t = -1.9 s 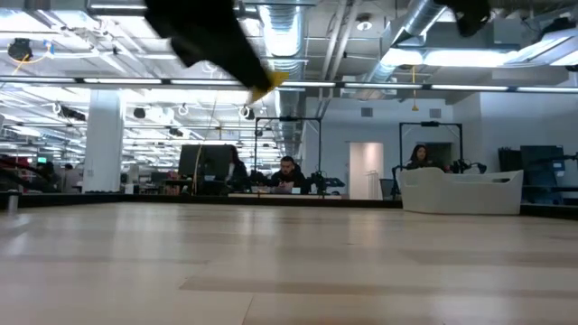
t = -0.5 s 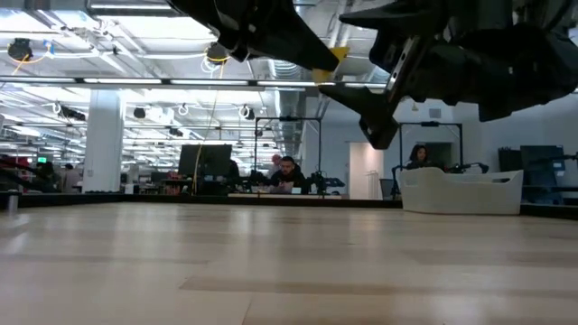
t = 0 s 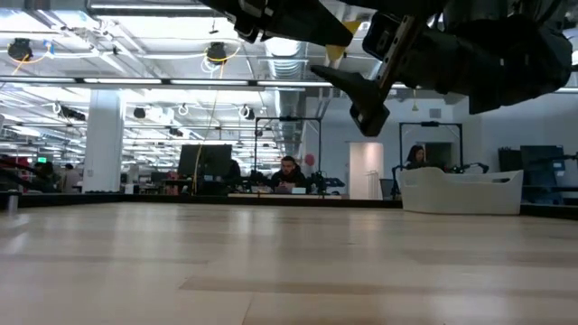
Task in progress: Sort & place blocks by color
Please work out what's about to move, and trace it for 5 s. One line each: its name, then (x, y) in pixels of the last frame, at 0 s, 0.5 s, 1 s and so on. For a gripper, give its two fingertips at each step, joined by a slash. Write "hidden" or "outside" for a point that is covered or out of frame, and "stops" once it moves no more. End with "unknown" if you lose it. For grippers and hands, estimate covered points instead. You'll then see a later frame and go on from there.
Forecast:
yellow triangular block: (340, 38) (338, 34) (334, 40) (332, 72) (364, 89) (417, 117) (445, 156) hidden hidden hidden hidden
robot's left gripper: (339, 39)/(345, 37) (338, 38)/(344, 38) (302, 29)/(324, 30) (242, 62)/(255, 50) (215, 103)/(224, 77) (237, 91)/(242, 71) (240, 85)/(243, 73) (239, 87)/(241, 79) (209, 21)/(209, 20) (177, 6)/(177, 6) outside
robot's right gripper: outside/(316, 69) (334, 10)/(323, 41) (330, 19)/(320, 47) (318, 55)/(312, 74) (327, 74)/(326, 88) (406, 122)/(412, 122) (448, 177)/(457, 174) (439, 171)/(452, 166) (440, 85)/(445, 90) outside/(481, 13) (469, 10)/(467, 12)

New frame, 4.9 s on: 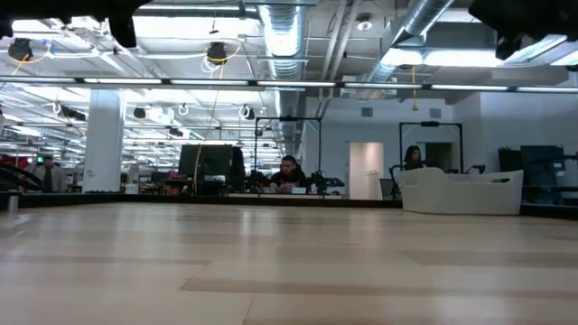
robot's left gripper: outside (152, 16)/(152, 16) (145, 27)/(145, 27) (141, 25)/(141, 25) (131, 25)/(131, 24) (121, 39)/(120, 39) outside (99, 20)/(99, 20) (134, 67)/(134, 67) stops
robot's right gripper: (474, 4)/(470, 10) (465, 23)/(464, 24) (462, 42)/(462, 43) (460, 50)/(460, 50) (460, 81)/(458, 83) stops

